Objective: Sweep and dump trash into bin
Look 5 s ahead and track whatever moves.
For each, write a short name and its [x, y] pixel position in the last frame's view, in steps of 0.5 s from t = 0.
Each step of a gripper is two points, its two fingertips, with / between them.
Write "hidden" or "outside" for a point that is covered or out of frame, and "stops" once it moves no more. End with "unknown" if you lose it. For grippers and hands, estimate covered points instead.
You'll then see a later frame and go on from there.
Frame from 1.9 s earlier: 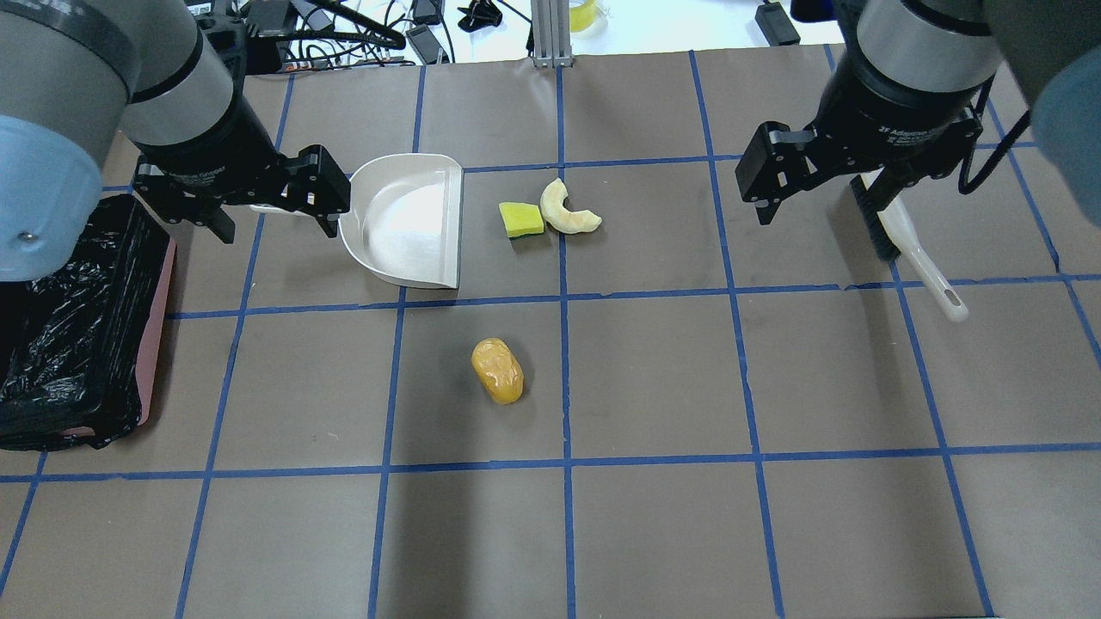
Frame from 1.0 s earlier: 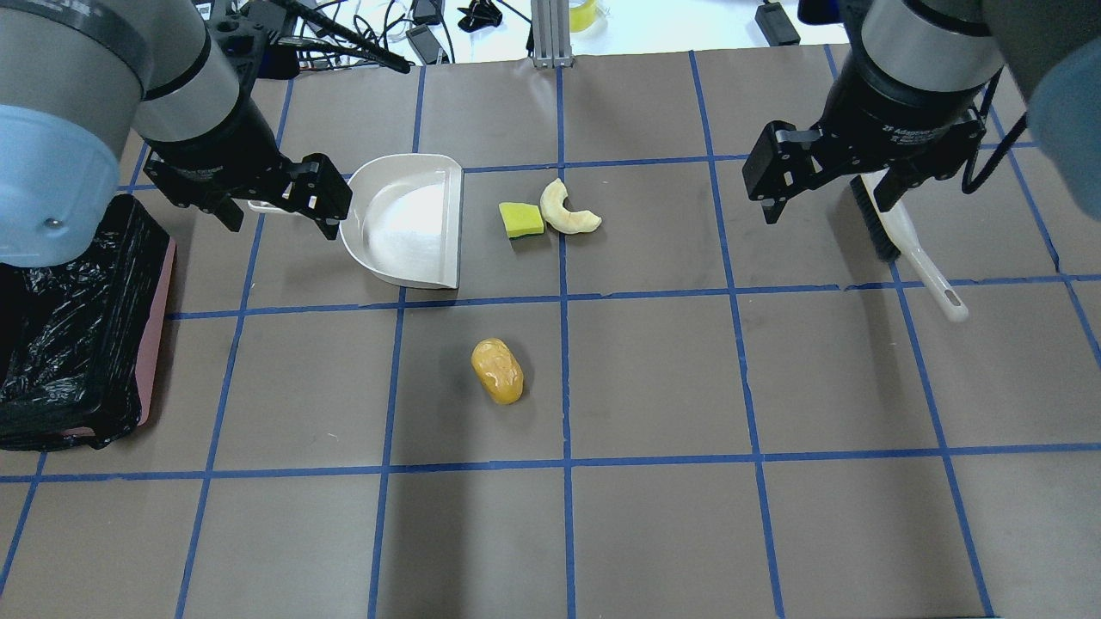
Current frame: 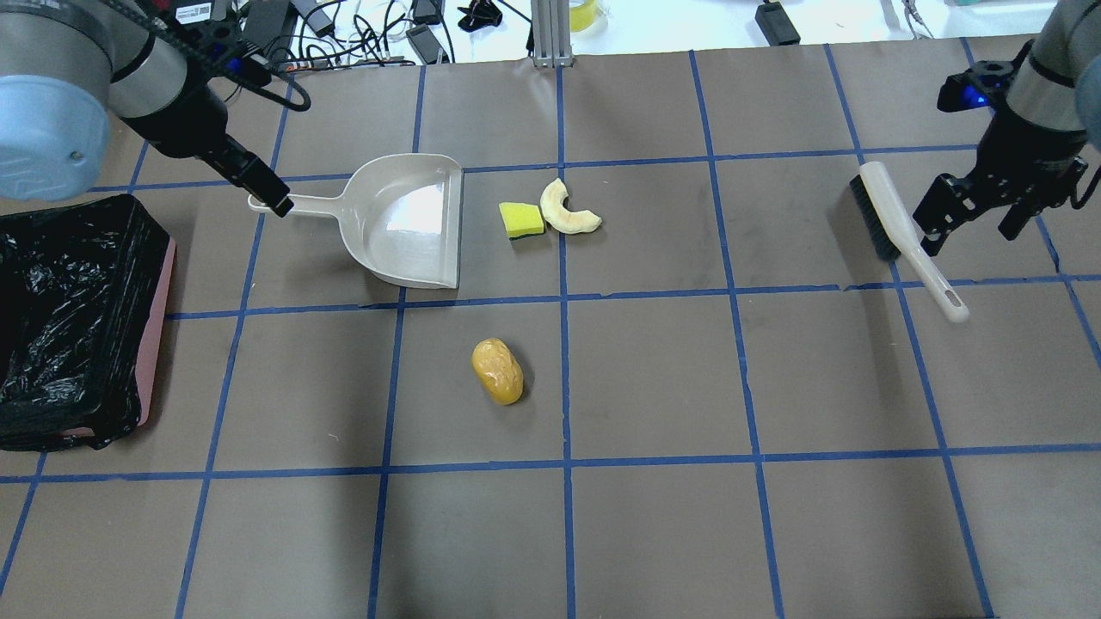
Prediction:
white hand brush with black bristles: [903, 232] [903, 232] [903, 232] [909, 220] [886, 204] [796, 199] [687, 212] [597, 225] [523, 228] [455, 225] [415, 216]
robot's left gripper: [237, 175]/[288, 209] [254, 147]/[270, 202] [270, 158]/[268, 210] [279, 184]/[273, 232] [287, 191]/[282, 236] [306, 191]/[302, 233] [306, 194]/[303, 236] [305, 203]/[302, 237] [306, 219]/[304, 236] stops
robot's right gripper: [927, 250]/[1000, 236] [918, 300]/[977, 286] [915, 311]/[961, 300] [932, 302]/[950, 298] [917, 283]/[938, 280] [811, 271]/[832, 266] [695, 284]/[715, 282] [604, 304]/[622, 304] [516, 300]/[534, 301] [427, 298]/[445, 300] [391, 305]/[411, 308]

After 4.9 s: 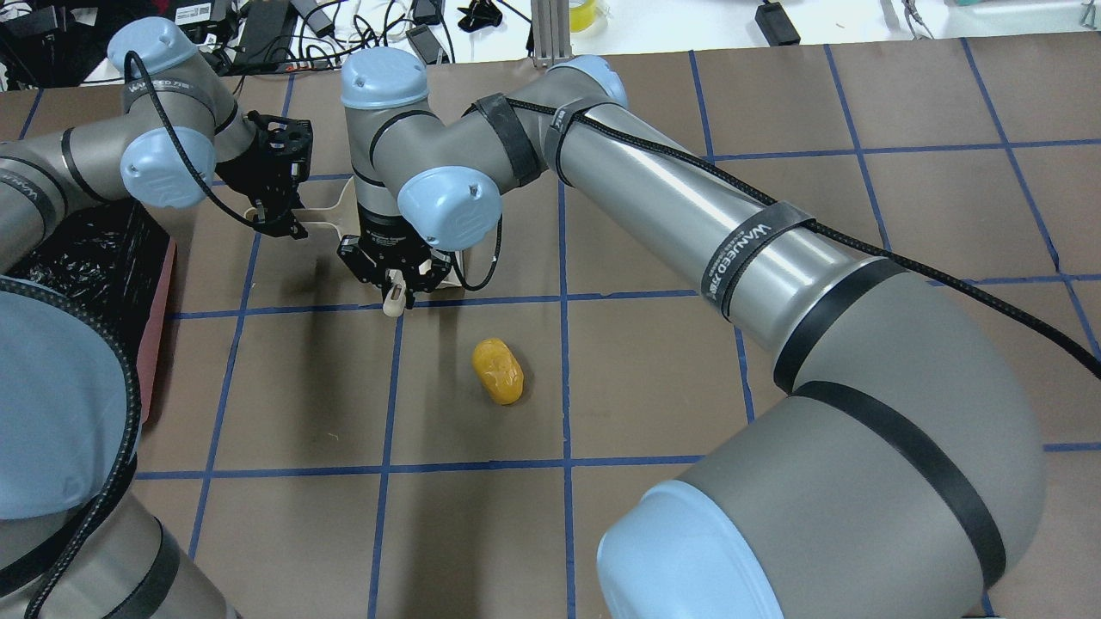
white dustpan: [380, 222] [380, 222] [380, 222] [383, 224] [387, 227] [389, 229] [373, 242] [358, 296] [359, 326] [365, 341] [369, 346]
white hand brush with black bristles: [404, 224] [444, 195] [487, 169] [505, 164] [466, 190] [461, 198] [535, 163] [600, 226] [596, 322] [564, 394] [519, 416]
yellow sponge piece: hidden hidden [404, 207] [407, 208] [392, 236] [382, 252] [366, 261] [347, 312] [348, 342] [354, 358] [358, 363]
pale curved peel piece: hidden hidden hidden [459, 181] hidden [427, 232] [410, 244] [394, 295] [396, 324] [402, 339] [407, 344]
robot's left gripper: [305, 219]/[304, 236] [306, 220]/[304, 236] [305, 221]/[304, 238] [307, 222]/[305, 239] [311, 224]/[309, 241] [312, 228]/[311, 245] [295, 234]/[292, 251] [268, 276]/[263, 295] [270, 312]/[264, 332] [277, 323]/[272, 343] [281, 333]/[276, 353]
robot's right gripper: [392, 300]/[411, 303] [408, 303]/[428, 305] [513, 240]/[531, 237] [515, 239]/[532, 236] [462, 267]/[480, 266] [449, 288]/[468, 288] [532, 250]/[552, 249] [595, 304]/[617, 305] [600, 416]/[624, 418] [564, 481]/[585, 487] [507, 510]/[527, 517]

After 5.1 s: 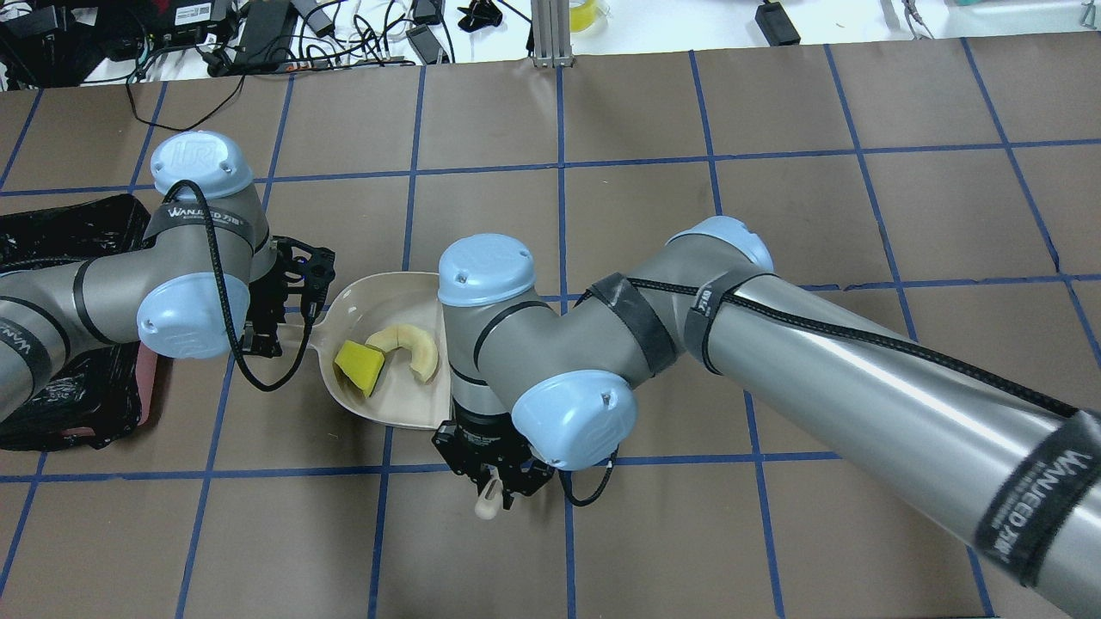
white dustpan: [370, 347] [370, 347] [365, 341] [356, 331] [339, 312] [265, 266] [123, 246] [26, 258] hidden hidden [3, 240]
white hand brush with black bristles: [506, 423] [433, 372] [416, 346] [434, 335] [478, 296] [623, 211] [751, 187] [840, 190] [874, 194] [885, 204] [889, 208]
yellow sponge piece: [360, 365] [357, 357] [354, 350] [351, 344] [338, 331] [259, 294] [118, 280] [16, 294] hidden hidden [71, 363]
pale curved peel piece: [408, 346] hidden hidden hidden [355, 310] [274, 268] [131, 250] [26, 261] hidden hidden [71, 342]
orange-yellow potato-like lump: hidden hidden hidden hidden [362, 267] [271, 221] [119, 201] [9, 212] hidden [37, 265] [108, 299]
robot's left gripper: [281, 333]/[276, 353] [282, 333]/[277, 353] [277, 328]/[272, 348] [270, 324]/[267, 344] [258, 318]/[256, 337] [181, 292]/[182, 312] [4, 291]/[7, 310] outside outside outside outside
robot's right gripper: [488, 497]/[508, 504] [412, 443]/[432, 447] [378, 423]/[399, 426] [424, 422]/[444, 422] [480, 379]/[501, 379] [609, 289]/[630, 290] [744, 262]/[764, 262] [856, 264]/[876, 263] [890, 265]/[909, 263] [901, 276]/[921, 275] [904, 279]/[924, 278]

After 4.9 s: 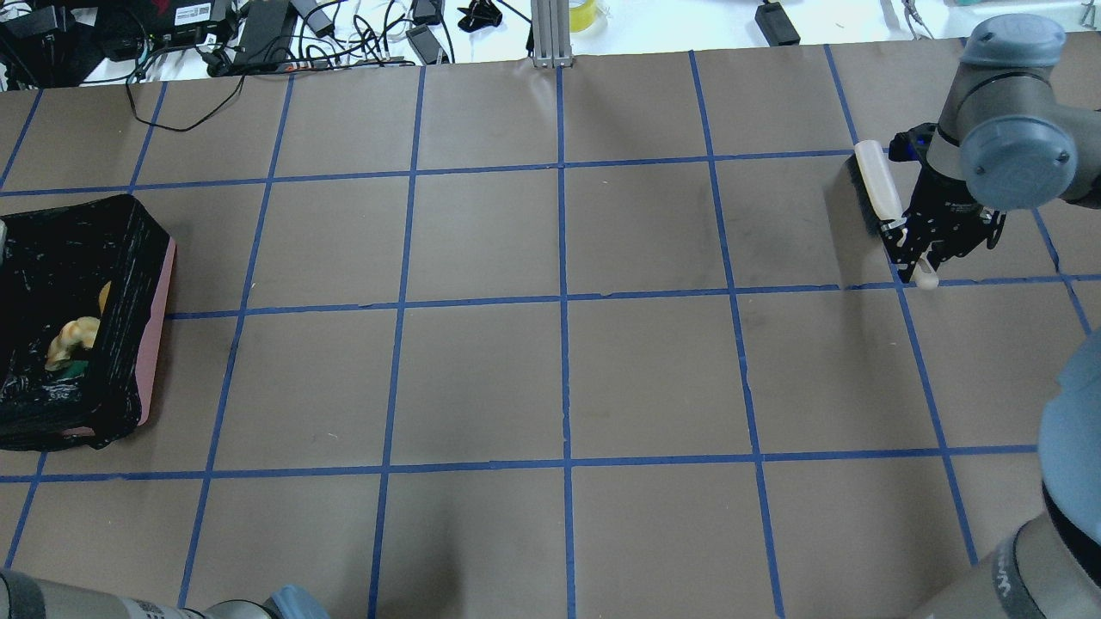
white dustpan: [0, 241] [12, 238] [23, 235] [83, 210] [159, 186] [230, 169] [279, 168] [305, 168] [315, 161] [323, 157] [330, 156]
robot's left gripper: outside outside outside outside [74, 185]/[71, 209] [144, 187]/[142, 208] [196, 191]/[194, 211] [227, 187]/[226, 206] [236, 179]/[235, 199] [248, 171]/[247, 190] [257, 169]/[255, 188]
robot's right gripper: [904, 279]/[924, 277] [896, 280]/[931, 277] [888, 276]/[943, 271] [891, 231]/[965, 223] [833, 184]/[916, 176] [775, 182]/[863, 176] [717, 182]/[808, 183] [672, 186]/[761, 191] [660, 184]/[750, 185] [702, 160]/[792, 157] [720, 158]/[810, 155]

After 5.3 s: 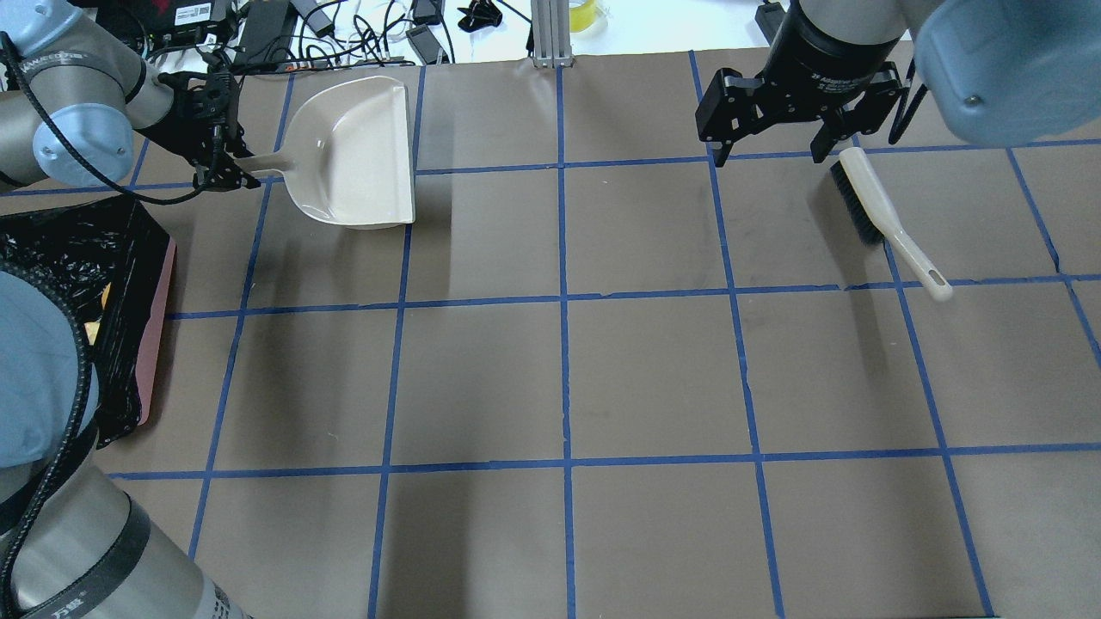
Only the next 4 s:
white dustpan: [334, 155] [348, 161] [361, 174] [374, 187] [391, 202] stops
robot's left gripper: [259, 167]/[258, 185] [282, 165]/[280, 183] [290, 178]/[288, 196] [301, 190]/[299, 207] [324, 201]/[321, 221] [321, 188]/[314, 229] [307, 168]/[309, 212] [262, 168]/[290, 211] [228, 177]/[287, 206]

